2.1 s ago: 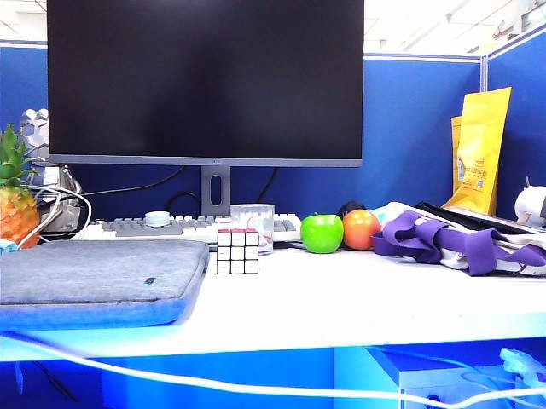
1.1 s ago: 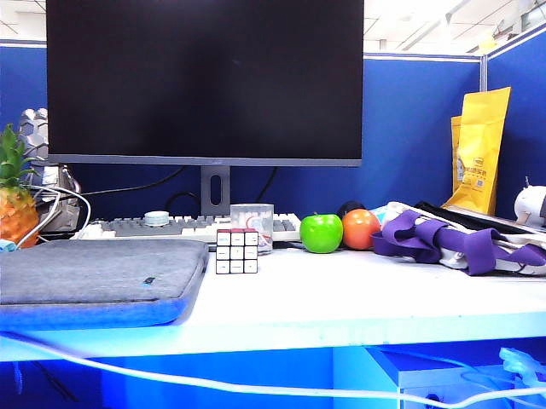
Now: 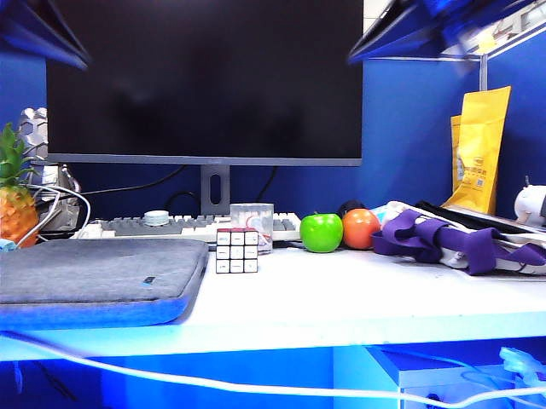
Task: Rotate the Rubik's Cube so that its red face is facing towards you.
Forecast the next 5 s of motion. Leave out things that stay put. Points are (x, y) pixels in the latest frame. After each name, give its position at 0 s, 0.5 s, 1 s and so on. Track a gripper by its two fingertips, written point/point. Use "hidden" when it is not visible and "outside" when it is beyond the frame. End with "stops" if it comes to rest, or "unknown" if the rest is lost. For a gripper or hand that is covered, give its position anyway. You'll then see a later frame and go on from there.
Rubik's Cube: (238, 251) (238, 251) (238, 251) (238, 251) (238, 251) (239, 251) (244, 250) (245, 249) (249, 243) (255, 202) (275, 96)
robot's left gripper: (89, 70)/(94, 66) (149, 142)/(153, 138) (150, 191)/(189, 163) (100, 182)/(145, 172) (101, 149)/(146, 137) (101, 156)/(141, 138) (106, 156)/(146, 135) (107, 157)/(147, 133) (107, 157)/(147, 133) (118, 148)/(157, 125) (132, 111)/(170, 84)
robot's right gripper: (351, 52)/(353, 55) (307, 111)/(309, 114) (278, 135)/(313, 183) (241, 196)/(286, 222) (229, 205)/(274, 227) (213, 230)/(261, 247) (211, 243)/(261, 254) (210, 238)/(260, 247) (221, 250)/(256, 255) (229, 202)/(261, 207) (255, 59)/(287, 61)

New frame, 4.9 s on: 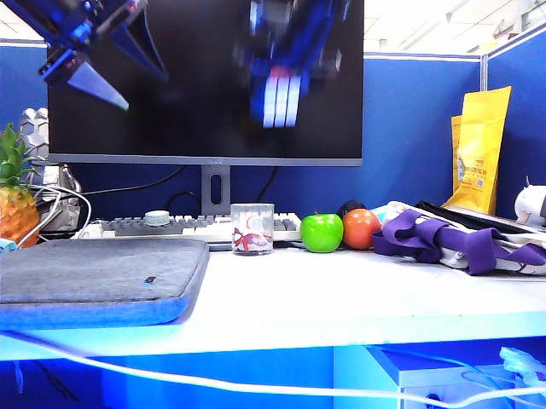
Rubik's Cube: (275, 96) hidden hidden hidden (373, 87) (348, 172) (336, 236) (317, 244) (310, 244) (306, 245) (305, 251)
robot's left gripper: (132, 111)/(170, 85) (129, 115)/(168, 88) (136, 91)/(173, 61) (164, 88)/(201, 57) (171, 89)/(211, 63) (171, 122)/(212, 98) (172, 122)/(213, 98) (174, 128)/(216, 102) (170, 151)/(213, 124) (175, 143)/(217, 113) (177, 142)/(219, 110)
robot's right gripper: (252, 86)/(283, 89) outside outside outside (340, 61)/(381, 71) (318, 160)/(352, 172) (309, 232)/(343, 243) (290, 232)/(322, 242) (284, 234)/(315, 246) (281, 231)/(311, 244) (275, 228)/(320, 249)

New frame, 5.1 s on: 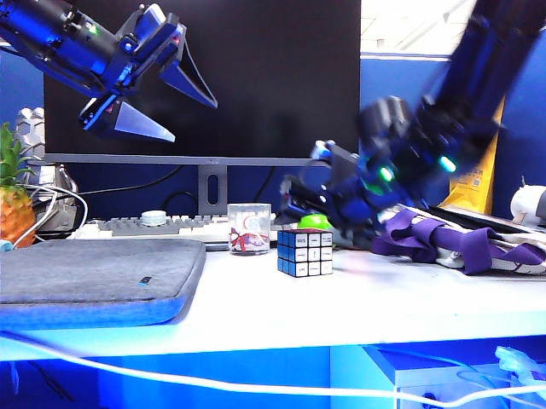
Rubik's Cube: (305, 252) (305, 252) (303, 252) (302, 252) (304, 252) (306, 248) (305, 210) (302, 109) (312, 1) hidden hidden
robot's left gripper: (178, 142)/(219, 110) (189, 138)/(226, 100) (193, 132)/(229, 90) (196, 132)/(231, 88) (195, 135)/(230, 90) (195, 139)/(230, 94) (190, 132)/(226, 86) (167, 68)/(206, 25) (163, 63)/(203, 21) (160, 38)/outside (133, 48)/outside
robot's right gripper: (274, 221)/(318, 240) (282, 153)/(325, 168) (287, 197)/(334, 212) (270, 232)/(317, 243) (267, 251)/(312, 256) (272, 246)/(303, 249) (272, 184)/(302, 185) (274, 95)/(304, 98) outside outside outside

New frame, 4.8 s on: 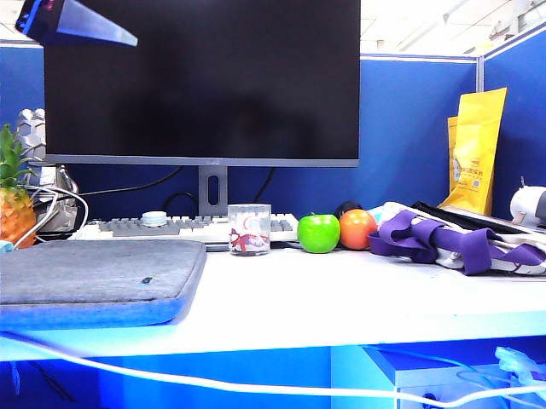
Rubik's Cube: hidden (369, 132) (341, 197) (337, 241) (327, 251) (317, 263) (315, 268) stops
robot's left gripper: (139, 45)/outside (122, 60)/(162, 8) (121, 58)/(162, 7) (119, 67)/(161, 17) (118, 67)/(160, 20) (116, 68)/(159, 21) (117, 63)/(160, 16) (106, 17)/outside (94, 34)/outside (88, 36)/outside (87, 36)/outside
robot's right gripper: outside (354, 61)/(405, 73) (319, 156)/(364, 167) (311, 200)/(353, 208) (299, 218)/(339, 225) (283, 221)/(343, 231) (287, 142)/(343, 158) (304, 121)/(308, 122) (308, 211)/(311, 211) (312, 249)/(315, 249) (298, 269)/(301, 270)

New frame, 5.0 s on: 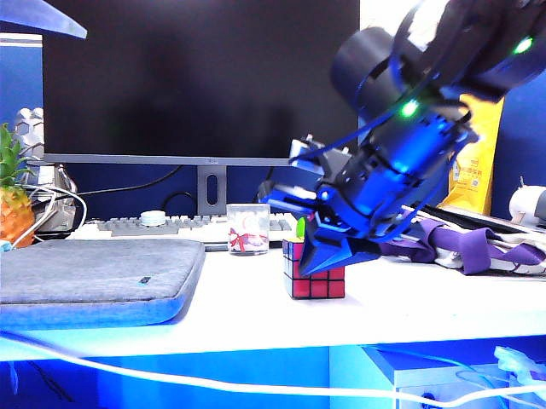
Rubik's Cube: (315, 268) (314, 265) (321, 262) (330, 258) stops
robot's left gripper: (87, 36)/outside (88, 40)/outside (87, 39)/outside (90, 48)/(135, 8) (93, 51)/(138, 11) outside outside outside outside outside outside
robot's right gripper: (297, 271)/(300, 271) (293, 274)/(296, 274) (313, 278)/(316, 278) (338, 264)/(341, 264) (337, 257)/(340, 257) (389, 28)/(391, 29) outside (531, 12)/(535, 14) (524, 112)/(527, 113) (517, 128)/(521, 129) (517, 117)/(520, 118)

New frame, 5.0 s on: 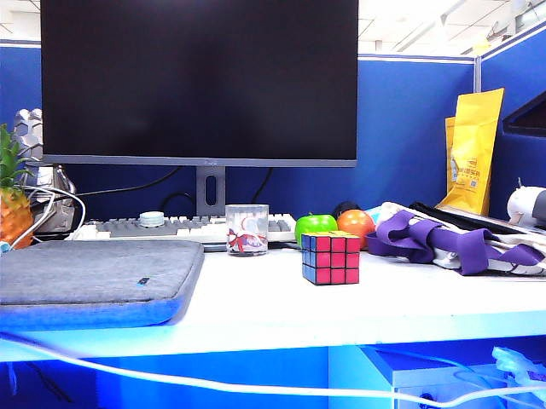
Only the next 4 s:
robot's right gripper: (517, 117)/(520, 118) outside outside outside outside outside outside outside outside

